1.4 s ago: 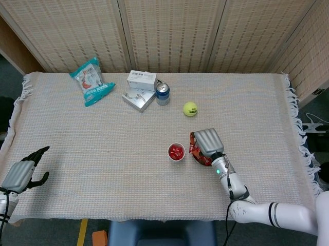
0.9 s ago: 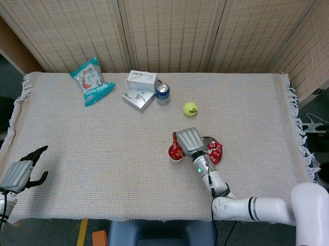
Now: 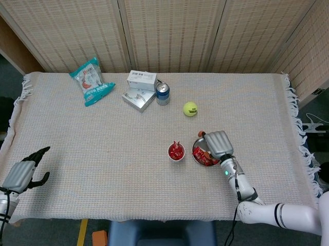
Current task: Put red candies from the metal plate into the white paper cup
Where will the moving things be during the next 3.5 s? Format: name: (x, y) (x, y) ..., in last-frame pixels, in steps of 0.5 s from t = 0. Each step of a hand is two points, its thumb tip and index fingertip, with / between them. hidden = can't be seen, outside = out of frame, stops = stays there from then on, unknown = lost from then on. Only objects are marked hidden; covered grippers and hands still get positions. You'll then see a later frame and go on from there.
red wrapped candy: (198, 152) (197, 151) (197, 152) (196, 151) (184, 151) (175, 152) stops
right robot hand: (205, 153)/(200, 135) (201, 158)/(196, 145) (199, 157)/(196, 147) (196, 155)/(194, 147) (184, 156)/(181, 148) (177, 157)/(172, 147) (185, 157)/(178, 139) (194, 155)/(186, 132)

